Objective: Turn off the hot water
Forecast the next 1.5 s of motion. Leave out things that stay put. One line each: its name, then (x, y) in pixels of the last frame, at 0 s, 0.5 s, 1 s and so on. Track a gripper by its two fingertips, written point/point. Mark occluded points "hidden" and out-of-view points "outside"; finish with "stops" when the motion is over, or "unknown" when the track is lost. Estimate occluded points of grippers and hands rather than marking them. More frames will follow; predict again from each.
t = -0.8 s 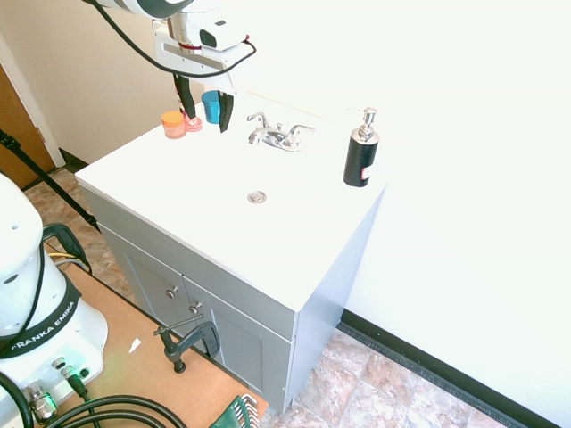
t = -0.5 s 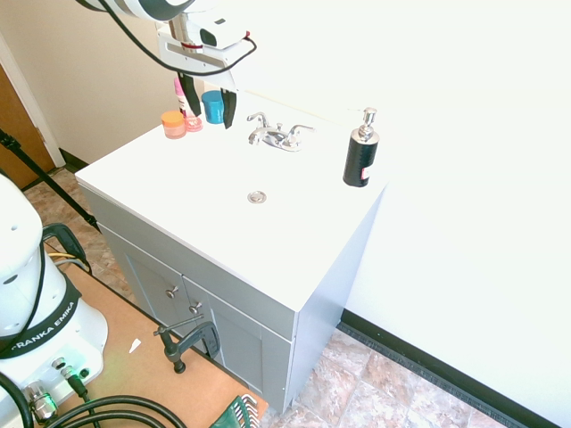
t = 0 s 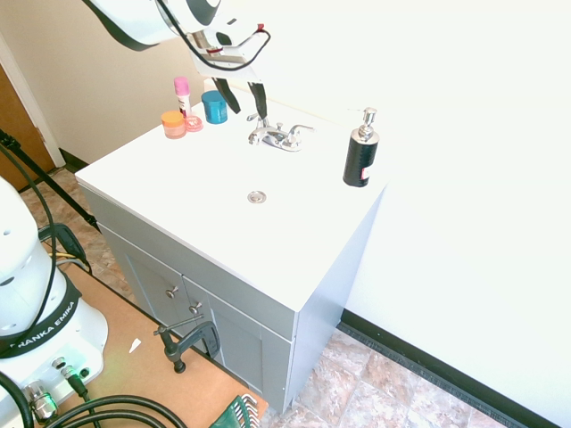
robot gripper: (237, 113)/(263, 119) (254, 123)/(278, 127) (254, 120)/(278, 124) (253, 117)/(276, 121)

